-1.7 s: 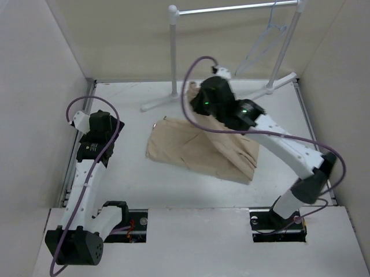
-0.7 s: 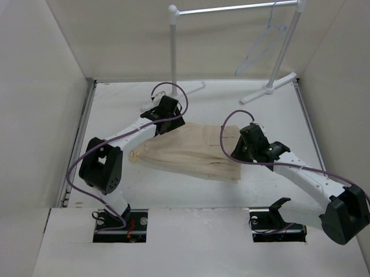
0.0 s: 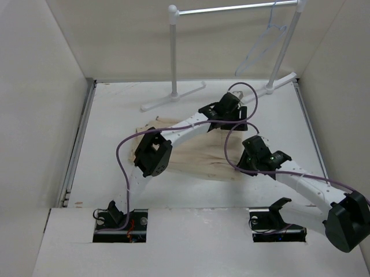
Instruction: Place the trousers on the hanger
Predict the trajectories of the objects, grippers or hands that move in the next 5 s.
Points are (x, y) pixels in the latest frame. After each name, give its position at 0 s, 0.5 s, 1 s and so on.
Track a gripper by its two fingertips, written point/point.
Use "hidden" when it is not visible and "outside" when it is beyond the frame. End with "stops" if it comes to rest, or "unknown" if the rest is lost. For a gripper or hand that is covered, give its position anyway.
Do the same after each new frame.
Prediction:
robot's left gripper: (235, 128)/(247, 129) (235, 133)/(246, 136) (237, 134)/(242, 135) (237, 134)/(238, 135) (232, 127)/(233, 128) (232, 133)/(240, 135) (234, 134)/(236, 135) (229, 134)/(239, 136) (240, 144)/(249, 147) (239, 148)/(247, 151) (236, 144)/(238, 144)
robot's right gripper: (236, 168)/(240, 170) (238, 167)/(243, 169) (236, 165)/(239, 166) (242, 169)/(242, 169) (243, 174)/(247, 177) (238, 165)/(240, 166) (240, 169)/(240, 169) (239, 170)/(246, 174) (240, 169)/(243, 171) stops

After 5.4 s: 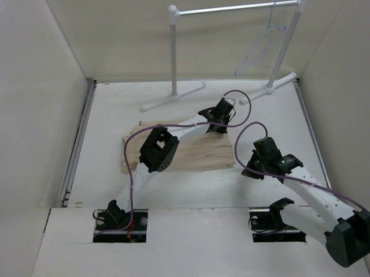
robot's left gripper: (222, 130)/(224, 131) (222, 130)/(224, 130) (221, 130)/(223, 130) (219, 127)/(220, 127) (216, 125)/(218, 125) (205, 114)/(212, 113) (175, 143)/(182, 139) (148, 159)/(154, 153) (141, 140)/(149, 134) (170, 128)/(173, 126) (169, 128)/(175, 126)
robot's right gripper: (242, 173)/(242, 173) (231, 146)/(236, 149) (231, 149)/(231, 149) (235, 149)/(235, 149) (235, 157)/(239, 159) (218, 141)/(218, 141) (218, 159)/(220, 160) (220, 158)/(220, 158) (216, 133)/(224, 138) (249, 56)/(254, 60) (246, 55)/(246, 55)

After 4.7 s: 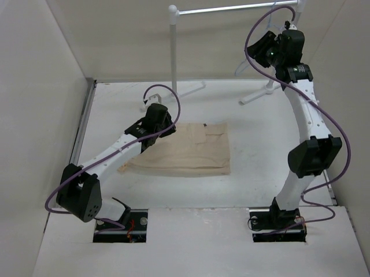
light blue hanger: (264, 45) (261, 44) (263, 45) (261, 46) (252, 66) (242, 101) (237, 117) (231, 131) (228, 144) (224, 149) (210, 151)
robot's left gripper: (170, 128)/(174, 126) (167, 126)/(180, 122) (173, 113)/(186, 109) (173, 115)/(186, 111) (182, 101)/(194, 97) (225, 95)/(237, 95) (231, 113)/(238, 114) (230, 124)/(231, 124) (223, 139)/(225, 138) (220, 143)/(222, 142) (197, 147)/(199, 146)
robot's right gripper: (246, 49)/(252, 54) (244, 51)/(244, 51) (248, 46)/(255, 49) (246, 54)/(246, 54) (246, 56)/(246, 56) (230, 121)/(230, 121) (226, 131)/(226, 131) (232, 140)/(236, 141) (228, 141)/(233, 144) (226, 148)/(228, 149) (234, 136)/(234, 136)

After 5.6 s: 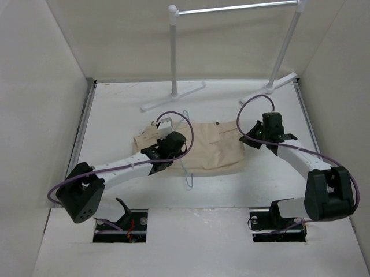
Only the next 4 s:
beige trousers: (192, 149) (185, 127) (192, 127) (200, 130) (205, 118) (232, 82) (232, 78) stops
light blue hanger: (184, 151) (185, 108) (194, 102) (204, 102) (211, 84) (238, 43) (239, 46) stops
robot's left gripper: (176, 146)/(178, 146) (186, 99)/(188, 99) (204, 90)/(205, 90) (206, 91)/(208, 91) (156, 73)/(180, 66) (144, 117)/(164, 107) (148, 131)/(166, 120) (149, 132)/(167, 122) (157, 136)/(177, 129)
robot's right gripper: (240, 139)/(240, 139) (235, 126)/(244, 131) (201, 114)/(208, 111) (191, 117)/(191, 117) (200, 93)/(200, 93) (221, 49)/(221, 49) (221, 53)/(228, 59) (239, 57)/(250, 66) (250, 126)/(264, 138)

